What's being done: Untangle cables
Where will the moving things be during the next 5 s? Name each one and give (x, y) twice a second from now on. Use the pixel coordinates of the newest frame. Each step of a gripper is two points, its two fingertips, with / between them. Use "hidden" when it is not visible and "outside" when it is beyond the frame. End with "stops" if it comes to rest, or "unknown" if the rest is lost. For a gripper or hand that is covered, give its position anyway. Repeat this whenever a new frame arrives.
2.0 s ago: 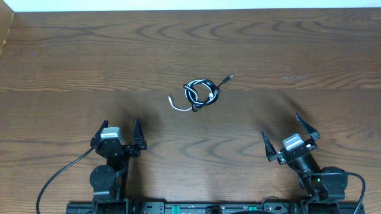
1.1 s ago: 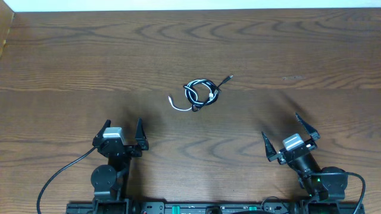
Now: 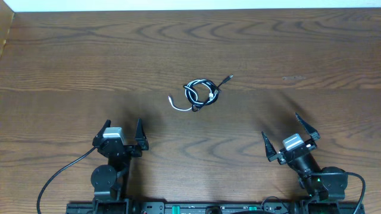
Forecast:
black cable: (204, 93) (204, 93) (204, 93) (204, 93) (204, 93) (204, 93) (204, 93) (204, 94) (205, 95) (212, 84) (219, 80)
white cable: (197, 95) (197, 95) (197, 95) (197, 95) (197, 95) (197, 95) (197, 95) (197, 95) (198, 96) (212, 83) (220, 78)
robot's left gripper: (115, 120)/(143, 120) (115, 120)/(143, 120) (117, 121)/(144, 120) (122, 100)/(150, 102) (142, 71)/(171, 74) (170, 76)/(189, 69) (189, 88)/(200, 82) (191, 89)/(197, 86) (195, 89)/(196, 89) (212, 75)/(213, 74) (218, 70)/(219, 69)
robot's right gripper: (263, 132)/(293, 115) (263, 132)/(293, 115) (263, 132)/(293, 115) (268, 124)/(300, 109) (265, 88)/(294, 73) (266, 85)/(289, 83) (275, 87)/(295, 89) (276, 88)/(297, 91) (274, 85)/(295, 87) (255, 81)/(269, 83) (227, 81)/(240, 83)

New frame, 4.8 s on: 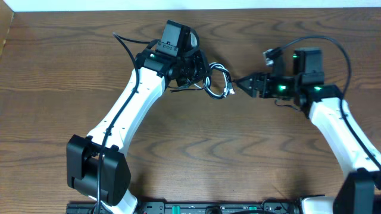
black cable: (214, 81) (226, 78) (232, 92) (236, 103) stops
white cable: (215, 80) (228, 75) (227, 85) (228, 94) (235, 102) stops
robot's left gripper: (213, 71)/(213, 71) (229, 65)/(229, 65) (212, 39)/(213, 38) (185, 69)/(188, 67) (201, 85)/(215, 80) (225, 96)/(233, 90) (230, 97)/(231, 96) (233, 74)/(234, 73) (219, 77)/(225, 74) (224, 94)/(231, 97) (230, 96)/(233, 102)
robot's right gripper: (236, 82)/(248, 83) (229, 83)/(242, 89) (240, 94)/(252, 100) (250, 102)/(263, 107) stops

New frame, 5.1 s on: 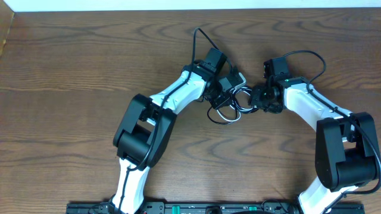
black cable: (237, 103) (239, 99) (237, 101) (237, 102) (237, 102) (237, 102) (237, 102) (235, 101) (237, 90) (240, 83) (231, 92)
white cable: (238, 103) (239, 98) (236, 102) (236, 102) (236, 102) (236, 102) (236, 102) (234, 102) (236, 93) (237, 86) (229, 92)
robot's left gripper: (230, 98)/(233, 103) (231, 93)/(231, 94) (229, 75)/(229, 75) (212, 64)/(212, 64) (181, 72)/(182, 72) (179, 74)/(180, 74) (179, 74)/(180, 74) (179, 79)/(180, 79) (180, 81)/(191, 78) (205, 83)/(219, 80) (216, 88)/(217, 88)
robot's right gripper: (250, 101)/(263, 106) (251, 102)/(263, 106) (250, 102)/(261, 107) (245, 104)/(261, 108) (238, 93)/(251, 95) (234, 98)/(245, 97) (230, 106)/(239, 103) (232, 99)/(232, 99) (241, 75)/(241, 75) (238, 78)/(238, 78) (246, 82)/(246, 82)

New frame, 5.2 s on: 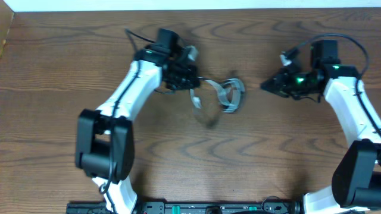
black cable: (227, 97) (180, 80) (201, 85) (204, 85) (208, 85) (211, 86) (211, 89) (212, 93) stops
white cable: (224, 95) (179, 80) (200, 83) (204, 83) (207, 83) (210, 84) (211, 89) (212, 95) (213, 98) stops
robot's left gripper: (199, 82)/(200, 82) (189, 70)/(190, 70) (199, 71)/(200, 71) (199, 71)/(200, 71) (199, 72)/(200, 72) (186, 65)/(187, 65) (165, 65)/(170, 64) (188, 75)/(200, 77) (213, 80)/(219, 80) (212, 85)/(216, 85) (208, 83)/(212, 83)
robot's right gripper: (264, 86)/(264, 86) (264, 81)/(267, 82) (231, 75)/(239, 75) (212, 79)/(219, 79) (214, 87)/(219, 88) (226, 86)/(229, 87) (224, 87)/(227, 88) (219, 95)/(229, 98) (240, 84)/(249, 87) (243, 85)/(252, 88) (244, 86)/(253, 89)

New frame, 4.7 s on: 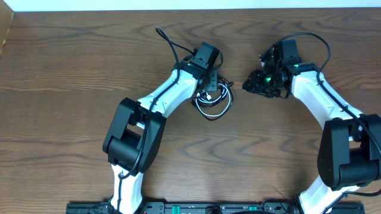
black cable: (212, 95) (212, 96) (212, 96) (211, 96) (211, 93) (213, 86) (213, 83) (223, 85) (233, 77) stops
white cable: (213, 98) (213, 98) (213, 98) (212, 97) (211, 92) (211, 85) (209, 82) (219, 86) (232, 75) (231, 76) (230, 78)
robot's left gripper: (208, 83)/(212, 83) (207, 86)/(211, 86) (209, 86)/(210, 86) (212, 74)/(213, 74) (221, 54)/(222, 54) (218, 51)/(219, 51) (217, 51)/(218, 51) (198, 63)/(218, 60) (217, 76)/(233, 76) (236, 75)/(246, 78) (242, 79)/(247, 80)
robot's right gripper: (244, 86)/(253, 89) (244, 87)/(253, 89) (234, 82)/(242, 83) (229, 84)/(236, 85) (226, 84)/(235, 85) (225, 75)/(233, 70) (220, 75)/(220, 74) (234, 78)/(234, 78) (245, 67)/(245, 67) (244, 69)/(244, 69) (242, 69)/(242, 69)

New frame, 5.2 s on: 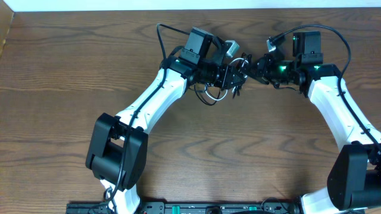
black cable: (231, 78) (232, 83) (243, 89) (236, 85) (217, 80) (209, 79) (208, 81) (209, 82) (235, 90) (248, 97) (228, 95)
white cable: (229, 78) (232, 83) (242, 88) (236, 83) (217, 78) (210, 78) (210, 82) (211, 81) (240, 88) (251, 94) (232, 91)
robot's left gripper: (241, 78)/(246, 79) (237, 75)/(242, 76) (247, 83)/(250, 84) (233, 76)/(234, 76) (211, 67)/(211, 66) (213, 68)/(214, 67) (213, 68)/(214, 67) (215, 71)/(216, 71) (205, 84)/(205, 84) (175, 72)/(176, 72) (175, 73)/(188, 73)
robot's right gripper: (242, 70)/(242, 70) (240, 70)/(240, 70) (239, 67)/(239, 67) (265, 74)/(265, 74) (252, 63)/(261, 65) (217, 72)/(228, 69) (216, 72)/(226, 70) (223, 76)/(223, 76) (272, 85)/(272, 85) (283, 90)/(283, 90) (249, 74)/(249, 74)

